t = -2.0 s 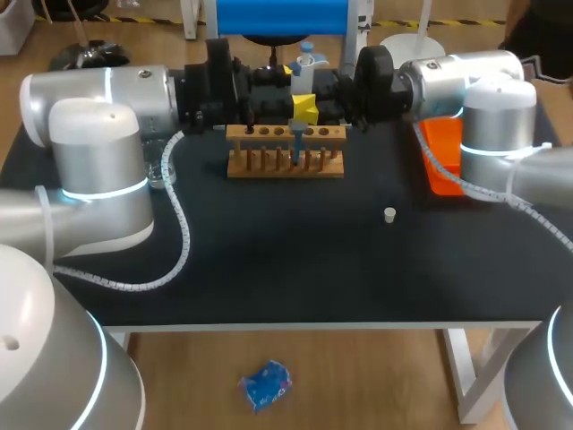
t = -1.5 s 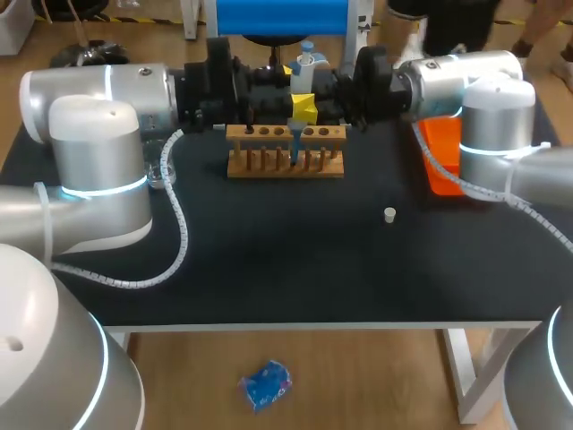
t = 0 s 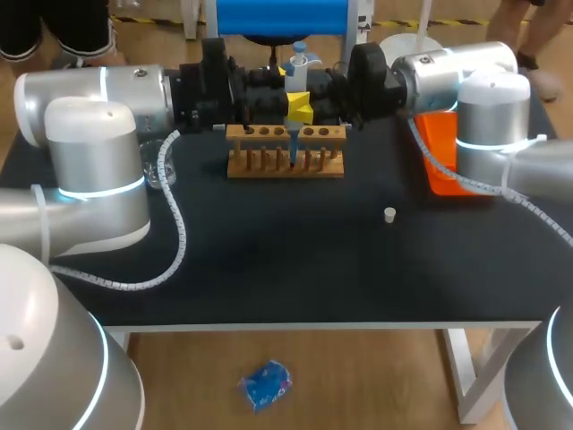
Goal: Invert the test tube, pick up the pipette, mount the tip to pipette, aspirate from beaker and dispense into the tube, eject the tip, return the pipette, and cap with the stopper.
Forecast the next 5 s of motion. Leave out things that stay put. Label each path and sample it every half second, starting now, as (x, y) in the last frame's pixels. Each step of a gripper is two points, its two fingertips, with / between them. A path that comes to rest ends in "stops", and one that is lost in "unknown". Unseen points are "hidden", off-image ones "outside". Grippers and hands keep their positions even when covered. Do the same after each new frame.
white and blue pipette: (296, 94) (297, 94) (298, 93) (298, 93) (299, 93) (299, 93) (300, 94) (287, 87) (264, 74) (246, 65) (246, 55)
robot's left gripper: (304, 78)/(309, 94) (304, 77)/(309, 92) (302, 74)/(309, 93) (301, 73)/(309, 95) (302, 70)/(312, 95) (304, 78)/(309, 90) (306, 79)/(309, 88) (293, 70)/(298, 79) (266, 57)/(273, 64) (246, 45)/(256, 51) (247, 35)/(258, 39)
robot's right gripper: (283, 113)/(279, 104) (283, 112)/(279, 103) (285, 112)/(281, 103) (286, 112)/(281, 103) (286, 113)/(282, 104) (286, 113)/(282, 104) (287, 113)/(282, 104) (298, 124)/(284, 95) (333, 111)/(325, 78) (357, 106)/(361, 76) (359, 98)/(371, 70)

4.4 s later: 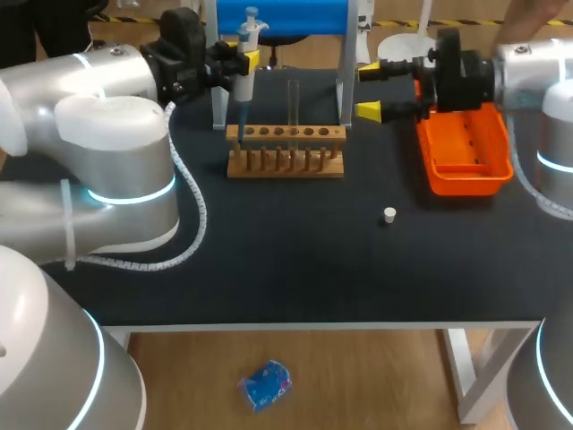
white and blue pipette: (246, 67) (247, 56) (240, 55) (232, 45) (229, 37) (232, 23) (235, 15) hidden hidden hidden hidden
robot's left gripper: (247, 48)/(257, 54) (246, 35)/(256, 39) (239, 36)/(250, 40) (229, 27)/(240, 30) (227, 19)/(237, 21) (227, 10)/(238, 11) (226, 6)/(238, 7) (227, 4)/(238, 5) (228, 4)/(239, 5) (229, 8)/(240, 9) (228, 10)/(239, 11)
robot's right gripper: (353, 108)/(354, 77) (360, 98)/(371, 70) (360, 94)/(377, 68) (345, 88)/(362, 64) (327, 80)/(344, 56) stops

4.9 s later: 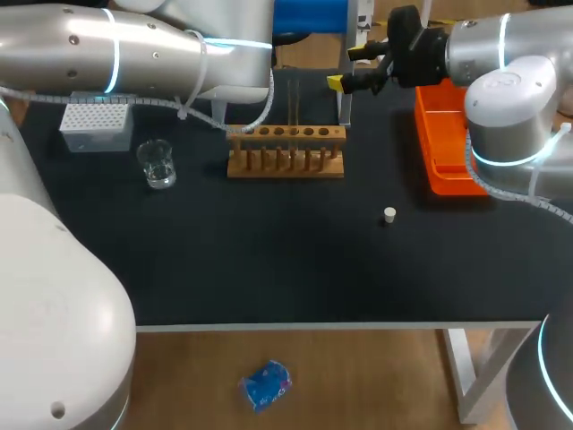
robot's left gripper: (228, 9)/(239, 10) (230, 16)/(241, 17) (231, 20)/(242, 21) (232, 22)/(244, 23) (225, 22)/(254, 23) (228, 32)/(267, 38) (237, 43)/(268, 61) (245, 47)/(266, 76) (257, 59)/(269, 86) (259, 62)/(266, 85) (261, 62)/(265, 83)
robot's right gripper: (326, 81)/(344, 57) (326, 81)/(344, 57) (326, 81)/(344, 57) (326, 81)/(344, 57) (326, 81)/(344, 57) (326, 81)/(344, 57) (326, 81)/(344, 57) (347, 93)/(366, 65) (376, 119)/(393, 88) (381, 121)/(398, 90) (411, 179)/(426, 147)

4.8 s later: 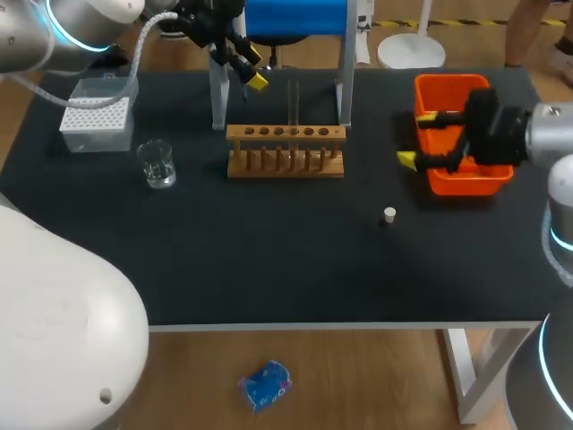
robot's right gripper: (396, 154)/(412, 124) (426, 198)/(440, 164) (427, 209)/(439, 175) (417, 228)/(430, 195) (397, 231)/(409, 202) (388, 219)/(395, 204) (383, 217)/(390, 203) (381, 215)/(388, 202) (381, 216)/(386, 204) stops

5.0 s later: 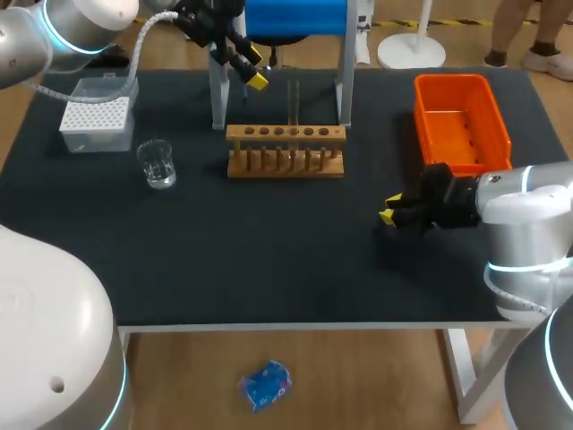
small white stopper: (389, 215) (389, 215) (389, 215) (389, 215) (389, 216) (388, 211) (395, 182) (401, 143) (388, 118) (367, 105) (346, 91)
robot's right gripper: (379, 215)/(384, 207) (381, 217)/(388, 204) (382, 219)/(389, 206) (382, 219)/(388, 207) (382, 216)/(385, 210) (381, 211)/(384, 205) (384, 183)/(386, 176) (407, 147)/(405, 140) (369, 101)/(369, 94) (348, 94)/(348, 87) (338, 90)/(338, 83)

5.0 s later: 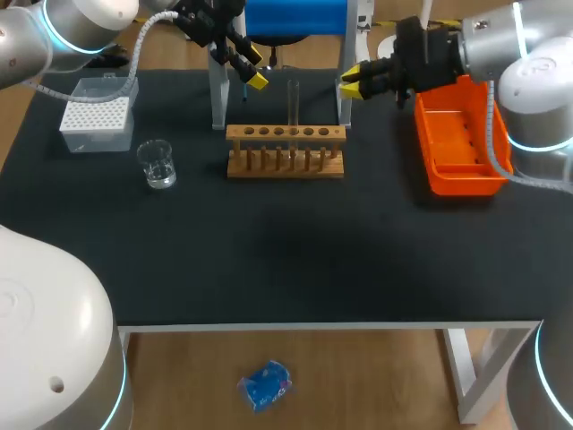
small white stopper: (346, 91) (323, 84) (300, 77) (295, 76) (294, 77) (294, 78) (294, 81) stops
robot's right gripper: (338, 90)/(338, 83) (308, 79)/(308, 72) (291, 74)/(291, 67) (287, 75)/(287, 68) (287, 78)/(287, 71) (287, 78)/(288, 72) (288, 81)/(288, 74) (289, 83)/(289, 77) (289, 86)/(289, 79) (289, 87)/(289, 81) (286, 94)/(286, 69)

